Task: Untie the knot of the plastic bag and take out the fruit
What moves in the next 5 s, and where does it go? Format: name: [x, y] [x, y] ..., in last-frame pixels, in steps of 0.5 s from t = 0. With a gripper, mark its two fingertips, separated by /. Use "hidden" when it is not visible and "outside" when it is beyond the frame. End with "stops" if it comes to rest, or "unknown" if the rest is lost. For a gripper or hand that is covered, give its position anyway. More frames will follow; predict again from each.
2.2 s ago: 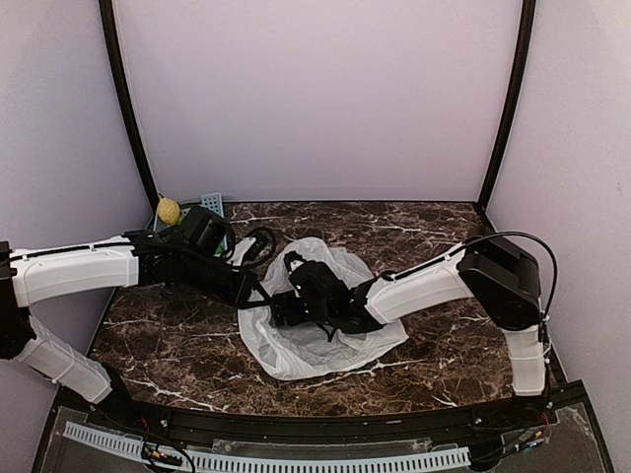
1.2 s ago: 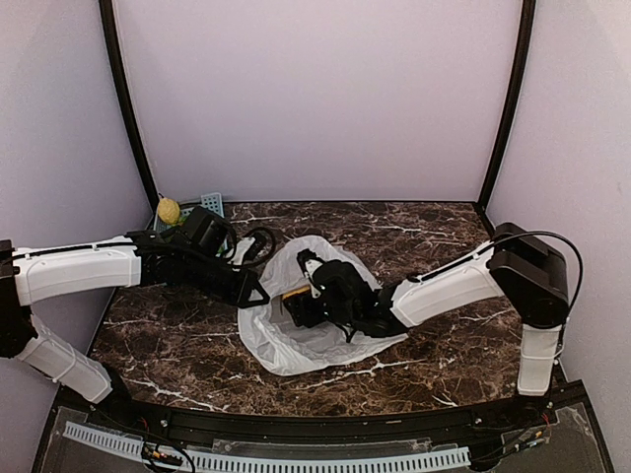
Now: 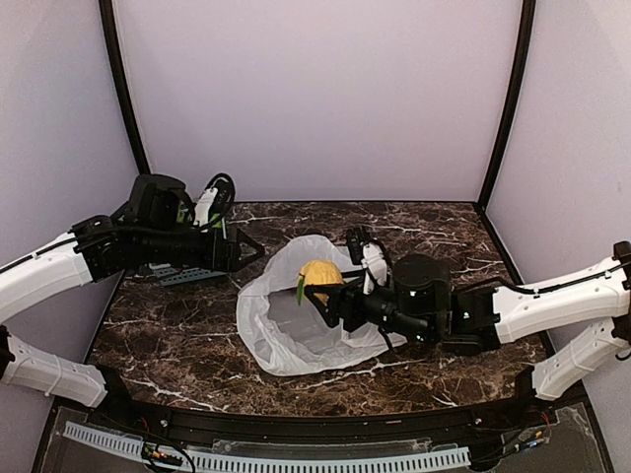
yellow fruit with green leaf: [320, 282] [286, 264] [278, 269] [278, 269] [276, 269] [258, 261] [201, 234] [175, 238] [166, 236] stops
robot's left gripper: [238, 250]/[264, 253] [265, 250]/[282, 245] [278, 267]/[291, 258] [280, 270]/[290, 262] [281, 273]/[291, 264] [266, 262]/[280, 256] [193, 231]/[212, 225] [160, 241]/[182, 236] [156, 234]/[179, 232] stops
robot's right gripper: [307, 290]/[334, 278] [271, 281]/[298, 259] [263, 287]/[290, 261] [263, 287]/[289, 261] [259, 292]/[294, 259] [270, 287]/[309, 254] [289, 273]/[332, 246] [295, 272]/[339, 247] [299, 268]/[343, 246] stops

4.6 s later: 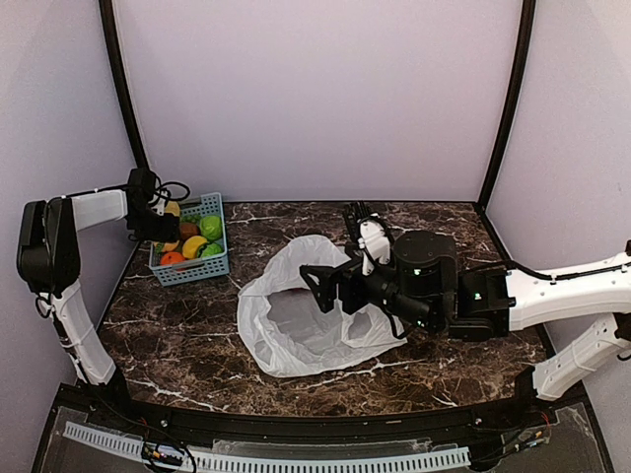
white plastic bag: [314, 309] [314, 309] [314, 309] [314, 309] [314, 309] [312, 309] [308, 309] [305, 307] [303, 306] [318, 302] [337, 304]
robot's left gripper: [156, 236]/[178, 237] [153, 237]/[181, 238] [148, 234]/[179, 235] [133, 207]/[167, 206] [227, 239]/[256, 247] [241, 246]/[269, 267] [264, 251]/[288, 288] [263, 256]/[284, 296] [260, 261]/[270, 283] [286, 263]/[286, 263] [297, 276]/[298, 277]
robot's right gripper: [302, 269]/[345, 249] [300, 272]/[343, 251] [298, 276]/[341, 255] [308, 269]/[348, 253] [353, 276]/[394, 269] [357, 303]/[381, 297] [368, 279]/[371, 279] [364, 277]/[366, 277] [366, 279]/[368, 279] [377, 267]/[383, 268] [380, 244]/[408, 242]

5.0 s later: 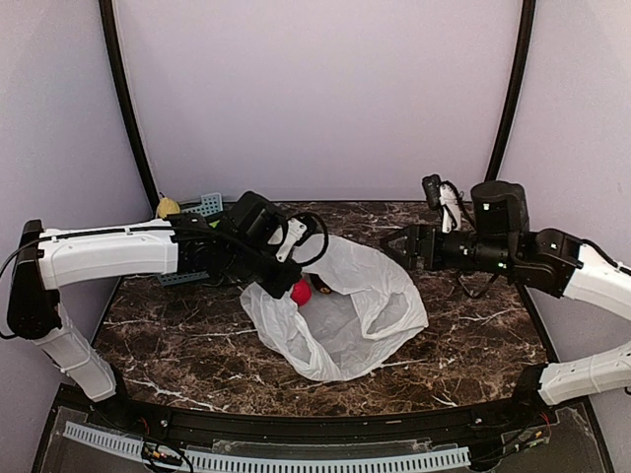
white plastic bag: [337, 304] [331, 304] [329, 306] [330, 309] [341, 312] [350, 335] [350, 333] [350, 331] [349, 323] [347, 320] [343, 320]
bright red fruit: [297, 291] [297, 291] [297, 288] [301, 289] [318, 305] hidden hidden hidden hidden hidden hidden
robot's left gripper: [297, 276]/[298, 277] [289, 278]/[290, 278] [290, 277]/[290, 277] [293, 278]/[293, 278] [319, 300]/[319, 301] [282, 271]/[304, 278] [266, 293]/[292, 291] [278, 302]/[296, 301] [286, 314]/[290, 314] [289, 313]/[289, 313] [280, 305]/[281, 304]
robot's right gripper: [380, 244]/[408, 242] [329, 289]/[347, 281] [309, 337]/[321, 329] [292, 343]/[304, 335] [306, 325]/[330, 318] [307, 329]/[334, 322] [302, 329]/[330, 322] [299, 324]/[327, 318] [292, 318]/[320, 313] [290, 319]/[304, 316] [308, 314]/[323, 311]

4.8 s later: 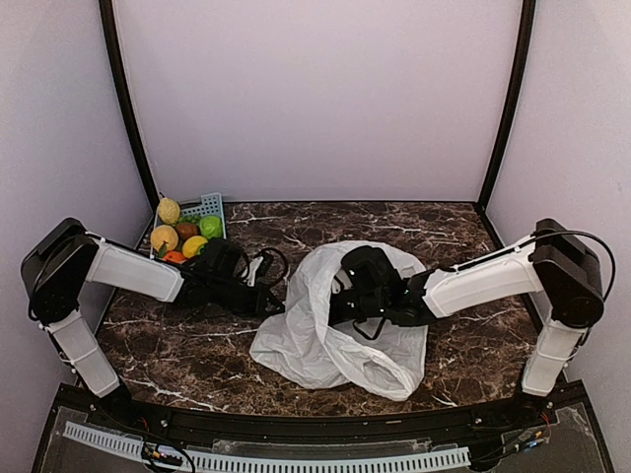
bright red fruit: hidden hidden [377, 315] [391, 285] [354, 255] [318, 247] [307, 244] [307, 243] [274, 230] [231, 213] [195, 203]
robot's left gripper: [283, 309]/[283, 309] [273, 298]/[273, 298] [271, 289]/[272, 289] [233, 243]/[258, 245] [253, 242]/[268, 248] [293, 249]/[297, 252] [309, 255]/[311, 254] [310, 253]/[311, 251] [305, 262]/[310, 261] [218, 216]/[232, 210] [183, 209]/[201, 204]
robot's right gripper: [296, 310]/[311, 307] [335, 316]/[350, 313] [360, 298]/[376, 296] [377, 260]/[390, 258] [333, 232]/[345, 228] [294, 227]/[306, 222] [288, 222]/[298, 217] [288, 221]/[298, 217] [293, 218]/[318, 209] [347, 209]/[378, 206] [355, 216]/[390, 212]

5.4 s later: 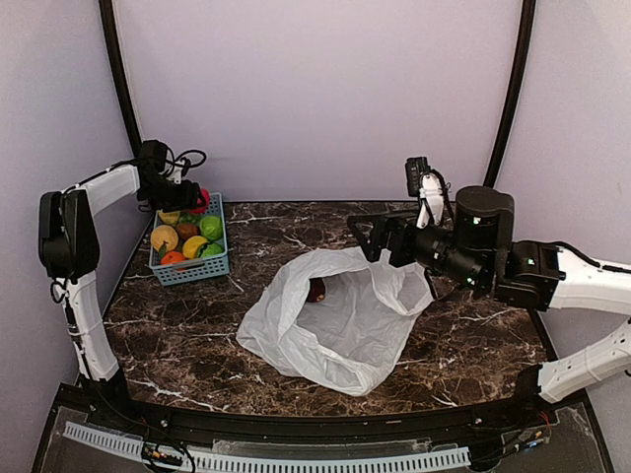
white plastic bag: [336, 318] [336, 318] [336, 318] [336, 318] [336, 318] [336, 318] [336, 318] [336, 318] [336, 320] [344, 322] [354, 323]
bright red fruit: [197, 201] [201, 203] [205, 205] [208, 212] [209, 212] [209, 212] [209, 212] [209, 212] hidden hidden hidden
robot's left gripper: [187, 207]/[205, 204] [189, 208]/[208, 207] [193, 209]/[211, 208] [190, 202]/[213, 201] [185, 193]/[209, 190] [179, 200]/[204, 194] [213, 249]/[235, 244] [256, 270]/[279, 267] [267, 269]/[292, 264] [272, 258]/[298, 253] [289, 269]/[313, 264]
robot's right gripper: [349, 220]/[388, 215] [339, 225]/[379, 219] [334, 229]/[374, 224] [327, 230]/[367, 223] [325, 231]/[364, 224] [336, 255]/[366, 246] [343, 297]/[367, 290] [345, 323]/[361, 320] [329, 350]/[343, 345] [323, 348]/[341, 343] [323, 323]/[347, 322]

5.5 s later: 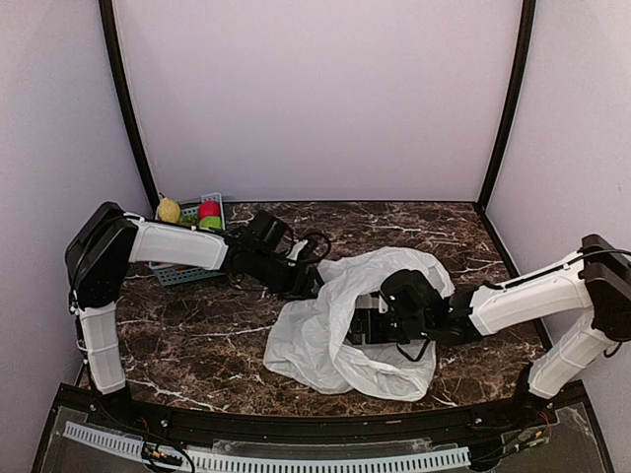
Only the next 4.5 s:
white plastic bag: [365, 324] [388, 347] [387, 345] [384, 342] [381, 341] [372, 333] [359, 319] [360, 328] [362, 332] [361, 334]
dark red apple: hidden hidden hidden hidden hidden hidden [383, 317] [401, 301] [407, 289] [373, 256]
robot's left gripper: [311, 298]/[329, 296] [311, 305]/[333, 305] [305, 310]/[331, 309] [312, 319]/[323, 319] [316, 322]/[320, 322] [308, 316]/[308, 316] [285, 302]/[285, 302] [277, 296]/[279, 297] [246, 252]/[273, 254] [288, 252]/[306, 262]
robot's right gripper: [340, 327]/[368, 326] [363, 325]/[394, 326] [342, 329]/[372, 329] [319, 329]/[347, 326] [309, 329]/[332, 325] [321, 327]/[345, 324] [365, 311]/[390, 309] [390, 280]/[414, 281] [394, 270]/[412, 268] [359, 229]/[374, 228]

